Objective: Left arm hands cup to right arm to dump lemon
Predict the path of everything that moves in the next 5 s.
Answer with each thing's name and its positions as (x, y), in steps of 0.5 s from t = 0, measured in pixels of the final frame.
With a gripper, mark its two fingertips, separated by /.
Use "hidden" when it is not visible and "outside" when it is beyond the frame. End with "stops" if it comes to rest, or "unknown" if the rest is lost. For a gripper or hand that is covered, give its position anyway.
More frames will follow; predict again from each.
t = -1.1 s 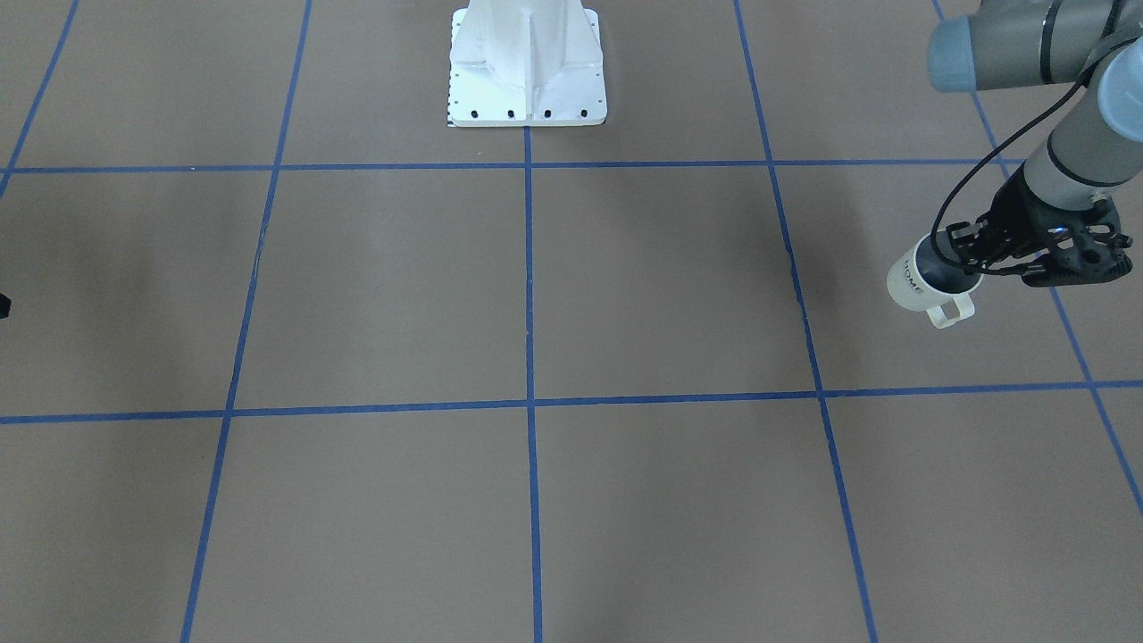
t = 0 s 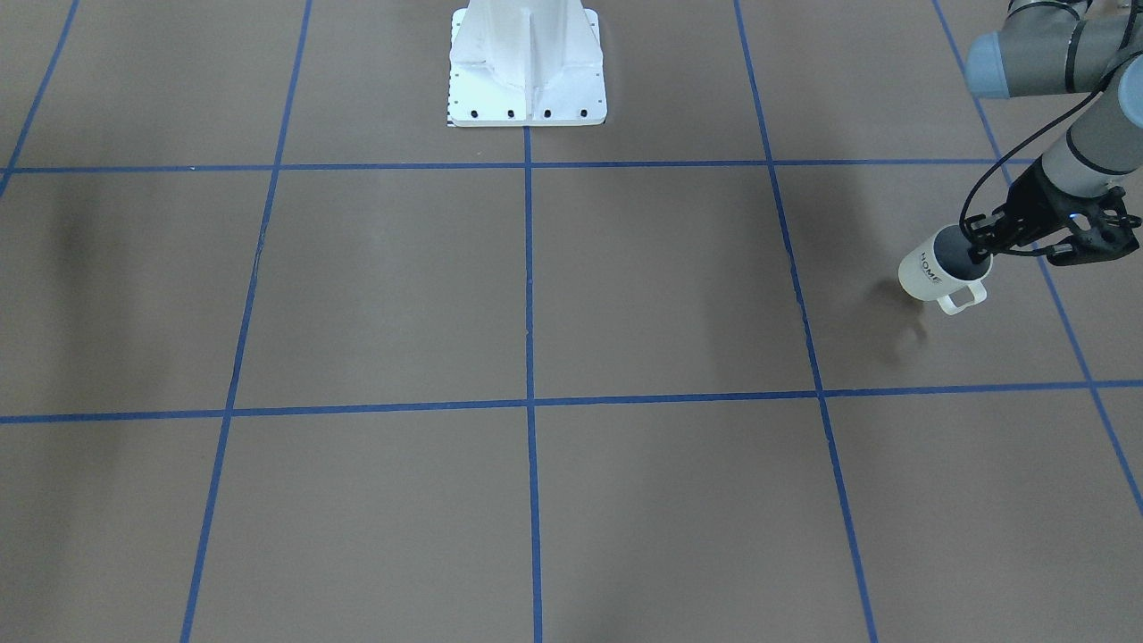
robot's left gripper: (975, 262)/(972, 262) (978, 261)/(947, 263) (1001, 260)/(940, 256) (1092, 266)/(1020, 254) outside outside outside outside outside stops

